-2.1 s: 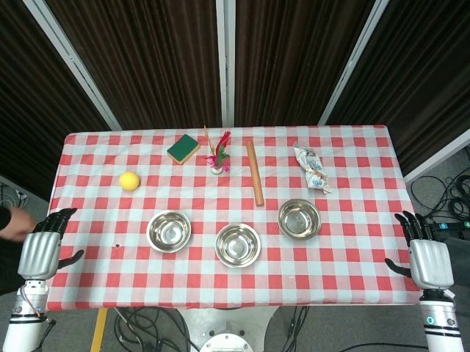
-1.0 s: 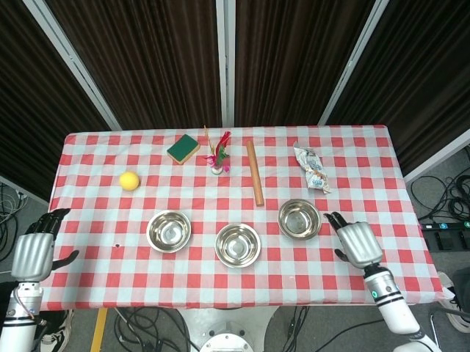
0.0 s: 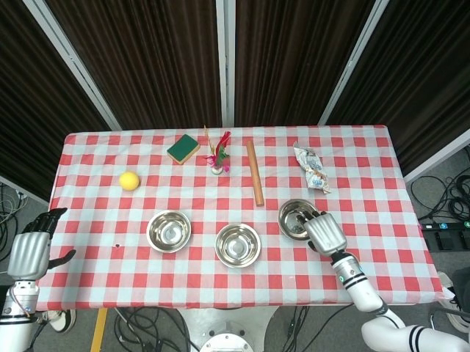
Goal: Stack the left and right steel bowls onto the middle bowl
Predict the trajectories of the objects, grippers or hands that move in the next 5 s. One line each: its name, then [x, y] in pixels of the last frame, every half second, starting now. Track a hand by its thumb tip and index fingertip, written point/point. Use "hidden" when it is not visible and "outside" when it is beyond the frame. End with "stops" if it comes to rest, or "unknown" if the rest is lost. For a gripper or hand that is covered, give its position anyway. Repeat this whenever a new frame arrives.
steel bowl: [300, 219] [300, 219] [300, 219] [298, 219] [294, 217] [260, 228] [240, 241] [238, 245] stops
left robot hand: [76, 251]/[67, 209] [74, 251]/[65, 209] [73, 251]/[65, 209] [73, 250]/[64, 209] [72, 250]/[64, 208] [64, 248]/[53, 207] [56, 249]/[43, 207] [66, 250]/[57, 208] [109, 259]/[116, 218] [157, 268]/[181, 236] [160, 262]/[182, 238]
right robot hand: [308, 243]/[297, 216] [300, 240]/[289, 217] [295, 239]/[285, 219] [293, 237]/[285, 220] [292, 237]/[282, 219] [260, 250]/[249, 230] [246, 256]/[234, 240] [257, 244]/[245, 226] [300, 219]/[293, 193] [329, 203]/[328, 177] [339, 201]/[339, 174]

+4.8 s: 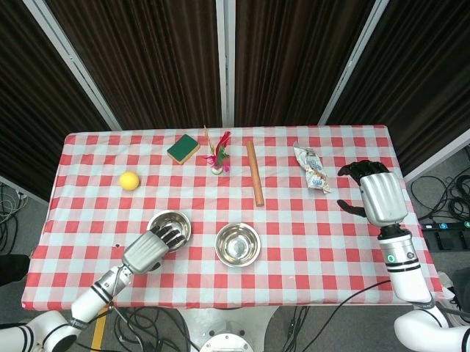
steel bowl: [169, 231] [169, 231] [169, 231] [168, 229] [167, 230] [169, 225] [190, 229] [230, 238] [232, 240] [236, 242] [237, 243]
left robot hand: [160, 264]/[184, 238] [161, 259]/[179, 238] [162, 255]/[177, 236] [165, 251]/[178, 235] [167, 251]/[179, 234] [169, 245]/[179, 228] [190, 249]/[199, 235] [228, 257]/[236, 238] [231, 258]/[239, 237] [220, 247]/[226, 229] [151, 227]/[156, 201]
right robot hand: [338, 201]/[339, 174] [340, 200]/[341, 173] [341, 200]/[342, 173] [343, 199]/[344, 172] [345, 199]/[346, 171] [347, 197]/[349, 168] [352, 191]/[358, 161] [373, 184]/[384, 153] [380, 183]/[393, 152] [380, 183]/[392, 152] [377, 198]/[386, 165]

